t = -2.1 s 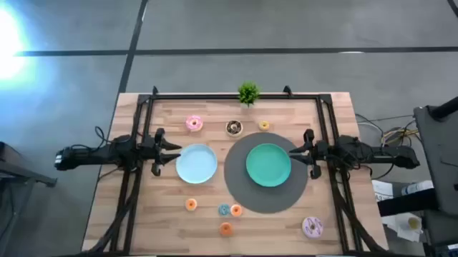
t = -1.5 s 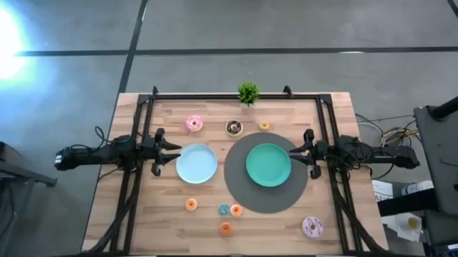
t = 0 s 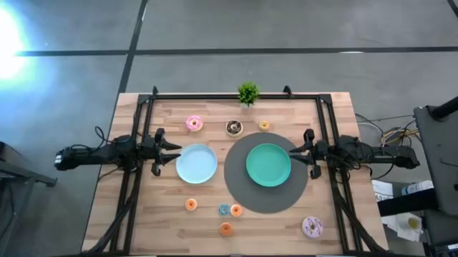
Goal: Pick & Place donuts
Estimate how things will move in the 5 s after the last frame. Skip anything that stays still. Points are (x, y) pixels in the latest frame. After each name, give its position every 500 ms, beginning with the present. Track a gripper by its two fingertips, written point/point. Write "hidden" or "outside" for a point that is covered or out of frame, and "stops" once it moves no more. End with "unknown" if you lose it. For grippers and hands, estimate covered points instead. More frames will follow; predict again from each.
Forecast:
purple striped donut: (312, 227) (312, 227) (312, 227) (312, 227) (312, 227) (312, 227) hidden hidden hidden hidden (279, 171)
robot's right gripper: (290, 156)/(289, 153) (292, 149)/(291, 149) (296, 133)/(294, 133) (296, 176)/(297, 174) (314, 208)/(312, 198) (316, 224)/(313, 214) (312, 225)/(310, 216) (306, 213)/(306, 212) (280, 167)/(280, 166) (280, 171)/(282, 166) (276, 167)/(279, 157)

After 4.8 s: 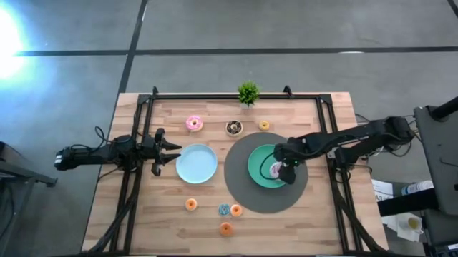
robot's right gripper: (280, 170)/(283, 160) (260, 158)/(264, 149) (237, 141)/(236, 131) (231, 138)/(230, 129) (234, 137)/(234, 128) (236, 138)/(237, 130) (233, 134)/(233, 126) (235, 137)/(234, 127) (237, 133)/(237, 127) (244, 125)/(244, 124) (269, 158)/(270, 157)

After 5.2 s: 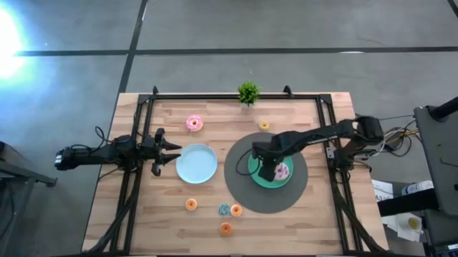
robot's left gripper: (182, 149)/(181, 154) (182, 149)/(181, 154) (182, 149)/(181, 155) (182, 149)/(181, 154) (182, 149)/(181, 154) (182, 149)/(181, 154) (182, 149)/(181, 154) (182, 149)/(181, 154) (182, 149)/(181, 154) (180, 141)/(179, 142) (176, 134)/(178, 133)
robot's right gripper: (266, 163)/(267, 161) (266, 163)/(269, 155) (271, 155)/(276, 146) (268, 155)/(275, 149) (263, 156)/(269, 150) (273, 154)/(275, 151) (274, 152)/(277, 148) (254, 153)/(258, 143) (237, 146)/(238, 137) (241, 144)/(242, 135) (241, 144)/(243, 135)

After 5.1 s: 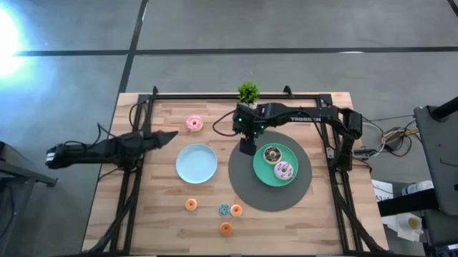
pink sprinkled donut: (194, 123) (194, 123) (194, 123) (194, 123) (195, 123) (198, 125) (205, 127) (211, 129) (215, 130) (218, 130) (234, 140)
robot's left gripper: (176, 133)/(178, 133) (183, 127)/(186, 127) (181, 117)/(184, 117) (184, 117)/(189, 118) (189, 120)/(194, 122) (194, 124)/(194, 124) (202, 122)/(202, 122) (210, 125)/(210, 125) (214, 123)/(214, 123) (215, 123)/(216, 124) (206, 128)/(209, 131)
robot's right gripper: (241, 144)/(243, 135) (242, 144)/(243, 135) (244, 145)/(246, 136) (245, 146)/(247, 137) (244, 145)/(246, 137) (239, 142)/(244, 137) (229, 135)/(234, 133) (219, 129)/(223, 128) (219, 129)/(224, 128) (220, 129)/(223, 128) (235, 137)/(235, 136)

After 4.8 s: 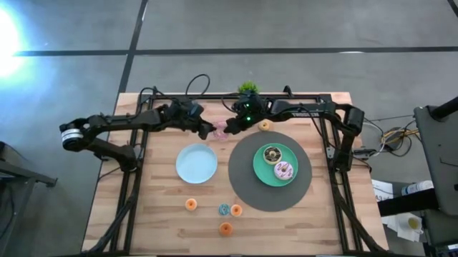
pink sprinkled donut: (220, 131) (255, 154) (268, 165) (269, 168) (270, 168) (273, 168) stops
robot's left gripper: (212, 124)/(215, 127) (198, 132)/(201, 135) (193, 138)/(197, 140) stops
robot's right gripper: (224, 132)/(225, 131) (263, 153)/(264, 153) (267, 167)/(268, 167) (267, 171)/(270, 169) (271, 166)/(275, 163) (274, 169)/(277, 165) (276, 166)/(281, 157) (262, 138)/(267, 129) (263, 132)/(263, 124) (263, 132)/(263, 124) (264, 135)/(264, 128)

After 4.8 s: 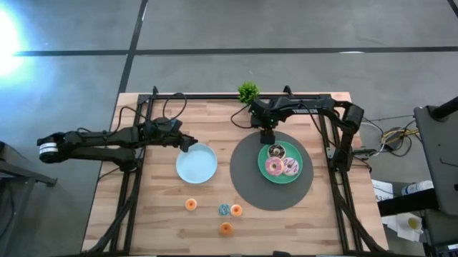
small yellow donut: hidden hidden hidden (211, 158) (208, 164) (205, 170) (203, 173) stops
robot's left gripper: (194, 137)/(197, 139) (194, 137)/(197, 139) (192, 140)/(195, 142) (179, 150)/(183, 152) (175, 151)/(179, 154) (174, 154)/(177, 158) (175, 179)/(176, 185) (182, 191)/(183, 197) (189, 206)/(190, 212) (190, 209)/(191, 215) (193, 208)/(194, 213)
robot's right gripper: (263, 134)/(264, 126) (262, 132)/(262, 129) (242, 136)/(242, 136) (211, 162)/(211, 162) (208, 170)/(208, 167) (211, 167)/(210, 159) (224, 169)/(224, 161) (240, 168)/(240, 159) (248, 170)/(247, 161) stops

